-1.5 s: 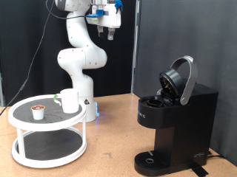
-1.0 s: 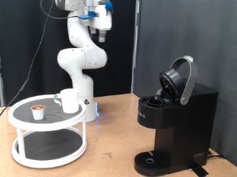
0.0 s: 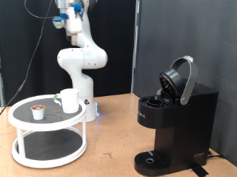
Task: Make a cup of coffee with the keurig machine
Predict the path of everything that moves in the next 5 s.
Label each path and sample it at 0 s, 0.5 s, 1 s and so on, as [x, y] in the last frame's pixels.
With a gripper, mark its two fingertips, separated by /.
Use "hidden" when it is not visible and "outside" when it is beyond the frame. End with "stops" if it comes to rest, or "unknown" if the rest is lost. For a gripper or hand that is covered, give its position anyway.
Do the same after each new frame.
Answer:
gripper: [70, 41]/[74, 44] [50, 41]/[51, 44] [36, 42]/[36, 45] [35, 47]/[35, 51] [32, 67]/[31, 73] [32, 87]/[31, 93] [35, 98]/[34, 104] [36, 105]/[36, 112] [37, 107]/[37, 114] [38, 107]/[37, 114] [38, 107]/[39, 114]

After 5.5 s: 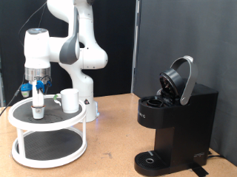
white coffee pod with orange rim: [38, 111] [39, 100] [47, 93] [68, 86] [85, 80] [105, 70] [111, 69] [130, 64] [146, 62] [146, 68] [151, 82]
gripper: [38, 108]/[38, 111] [38, 96]/[38, 100] [46, 90]/[46, 93] [67, 83]/[68, 86] [81, 77]/[82, 81] [103, 68]/[104, 70] [108, 66]/[110, 69] [127, 62]/[130, 64] [142, 60]/[146, 62] [143, 65]/[147, 68] [148, 78]/[152, 81]

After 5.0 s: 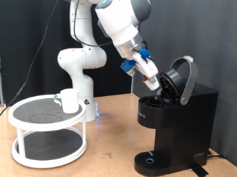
white coffee pod with orange rim: [151, 82] [152, 93] [153, 98] [154, 100] [154, 99] [155, 100] [155, 102] stops
gripper: [148, 78]/[152, 81] [149, 88]/[152, 92] [149, 93]/[153, 97] [149, 93]/[155, 99] [150, 89]/[157, 96] [148, 87]/[156, 94] [151, 88]/[159, 96] [147, 85]/[154, 91] [142, 82]/[147, 87] [140, 65]/[145, 68] [142, 47]/[147, 47]

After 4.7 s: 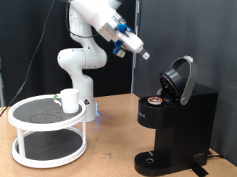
black Keurig lid with silver handle: [178, 80] [178, 80] [178, 80] [178, 80] [178, 80] [178, 80] [178, 80] [178, 80] [177, 81] [174, 81] [171, 82]
gripper: [141, 57]/[147, 59] [141, 46]/[146, 47] [160, 35]/[163, 33] [180, 33]/[186, 31] [198, 34]/[207, 32] [211, 40]/[223, 39] [215, 46]/[221, 46] [206, 50]/[207, 50] [196, 62]/[196, 62] [191, 61]/[191, 61] [182, 60]/[182, 60]

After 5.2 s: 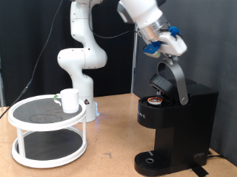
black Keurig lid with silver handle: [170, 82] [166, 87] [163, 93] [162, 95] stops
gripper: [175, 61]/[175, 61] [159, 67]/[159, 67] [149, 77]/[149, 77] [142, 86]/[142, 86] [140, 91]/[140, 91] [143, 87]/[143, 87] [142, 82]/[142, 82] [128, 78]/[128, 78] [115, 78]/[115, 78] [101, 73]/[101, 73] [82, 68]/[82, 68]

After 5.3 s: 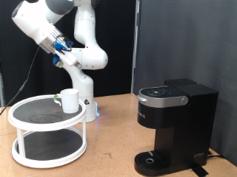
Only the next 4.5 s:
white mug with green-marked handle: [69, 101] [69, 101] [69, 101] [69, 101] [69, 101] [69, 101] [69, 101] [68, 100] [71, 94] [74, 87]
gripper: [81, 68]/[81, 68] [65, 64]/[65, 64] [55, 64]/[55, 64] [54, 75]/[54, 75] [54, 86]/[53, 90] [55, 92]/[54, 98] [57, 95]/[56, 98] [57, 97]/[57, 97] [56, 88]/[56, 88] [56, 82]/[56, 82]

